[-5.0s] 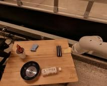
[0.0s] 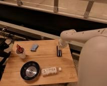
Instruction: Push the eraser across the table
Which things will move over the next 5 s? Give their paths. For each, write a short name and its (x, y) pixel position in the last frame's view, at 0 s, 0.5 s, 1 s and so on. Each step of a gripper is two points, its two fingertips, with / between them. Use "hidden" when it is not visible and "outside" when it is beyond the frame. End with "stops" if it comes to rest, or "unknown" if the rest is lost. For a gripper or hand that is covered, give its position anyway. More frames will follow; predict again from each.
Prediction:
robot's right gripper: (59, 49)/(60, 49) (58, 48)/(59, 48) (58, 48)/(59, 48) (62, 49)/(63, 49) (64, 48)/(64, 49) (61, 48)/(62, 48) (60, 48)/(61, 48) (58, 48)/(60, 48) (60, 48)/(63, 48) (62, 49)/(64, 49) (64, 49)/(66, 50)

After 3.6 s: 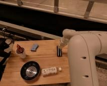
black and white striped eraser: (59, 51) (59, 51) (59, 51) (59, 51) (58, 51) (58, 51) (57, 51) (57, 51) (56, 51) (56, 51) (55, 51)
robot's right gripper: (59, 48)/(61, 48) (61, 48)/(63, 48) (62, 49)/(65, 49) (64, 49)/(66, 50) (62, 51)/(63, 51) (57, 51)/(58, 51) (55, 51)/(55, 51) (52, 51)/(53, 51) (51, 50)/(52, 50) (57, 51)/(57, 51) (59, 53)/(59, 53)

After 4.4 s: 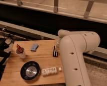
black and white striped eraser: (56, 51) (55, 51) (55, 51) (54, 51) (54, 51) (51, 50) (49, 50) (48, 50) (48, 51) stops
robot's right gripper: (56, 51)/(57, 51) (59, 53)/(59, 53) (60, 52)/(61, 52) (59, 53)/(60, 53) (57, 53)/(58, 53) (54, 52)/(54, 52) (49, 52)/(50, 52) (45, 52)/(46, 52) (50, 51)/(50, 52) (55, 50)/(56, 50) (53, 50)/(54, 50)

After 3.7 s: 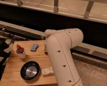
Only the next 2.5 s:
robot's right gripper: (46, 52)/(46, 52) (53, 51)/(53, 51) (54, 50)/(55, 50) (53, 49)/(54, 50) (50, 48)/(51, 48) (48, 47)/(49, 47)

